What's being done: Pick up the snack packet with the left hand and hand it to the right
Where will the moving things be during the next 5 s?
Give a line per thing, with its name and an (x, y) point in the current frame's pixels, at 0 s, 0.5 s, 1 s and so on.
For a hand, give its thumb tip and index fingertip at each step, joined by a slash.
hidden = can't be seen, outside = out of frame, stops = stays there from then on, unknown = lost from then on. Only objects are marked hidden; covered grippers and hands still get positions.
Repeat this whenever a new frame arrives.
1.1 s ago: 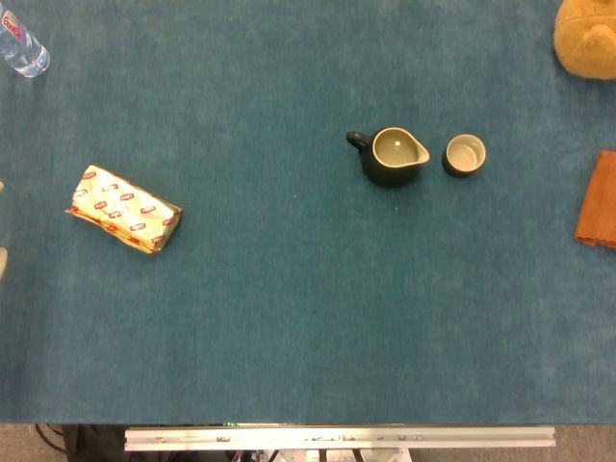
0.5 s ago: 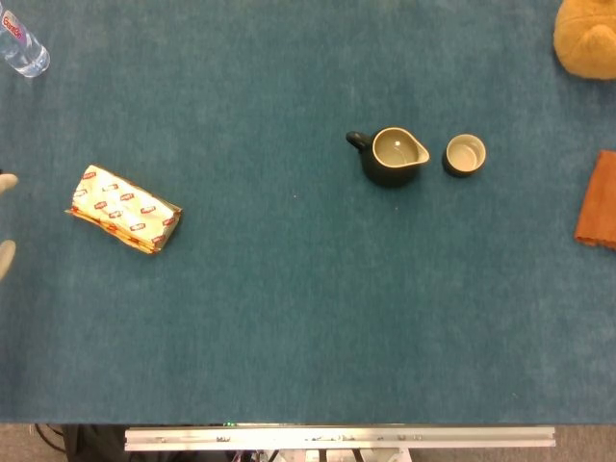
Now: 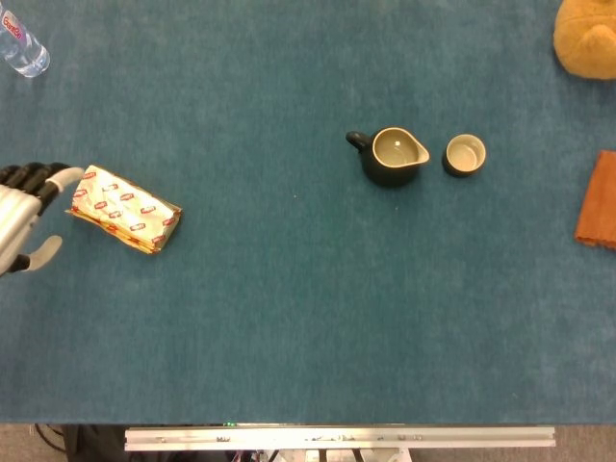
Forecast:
gold snack packet with red logos: (124, 210) (124, 210) (124, 210) (126, 213) (130, 221) (150, 225) (184, 230) (226, 250) (257, 272) (279, 286) (296, 294)
left hand: (58, 239)/(82, 172) (78, 231)/(122, 170) (86, 225)/(134, 172) (90, 222)/(129, 177) (95, 221)/(116, 191) (116, 229)/(132, 194) (153, 241)/(165, 202) (194, 267)/(205, 225) (223, 290)/(235, 247) (244, 302)/(258, 258) (264, 307)/(275, 261)
right hand: outside outside outside outside outside outside (525, 235)/(490, 165) (422, 269)/(360, 224) (373, 279)/(305, 247) (353, 282)/(283, 251) (348, 295)/(270, 258)

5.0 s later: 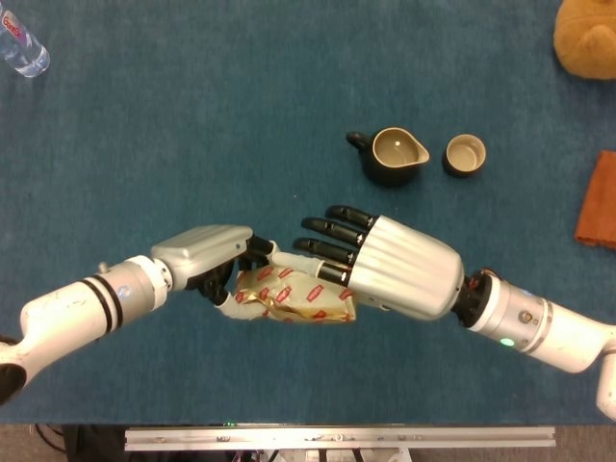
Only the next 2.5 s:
gold snack packet with red logos: (296, 294) (307, 278) (308, 275) (310, 274) (318, 265) (359, 246)
left hand: (264, 307)/(275, 261) (275, 293)/(286, 247) (278, 293)/(288, 248) (275, 296)/(282, 251) (253, 310)/(288, 237) (229, 284)/(261, 208)
right hand: (348, 295)/(270, 258) (353, 294)/(280, 248) (347, 288)/(304, 259) (352, 285)/(326, 263) (360, 275)/(337, 253) (412, 268)/(388, 241)

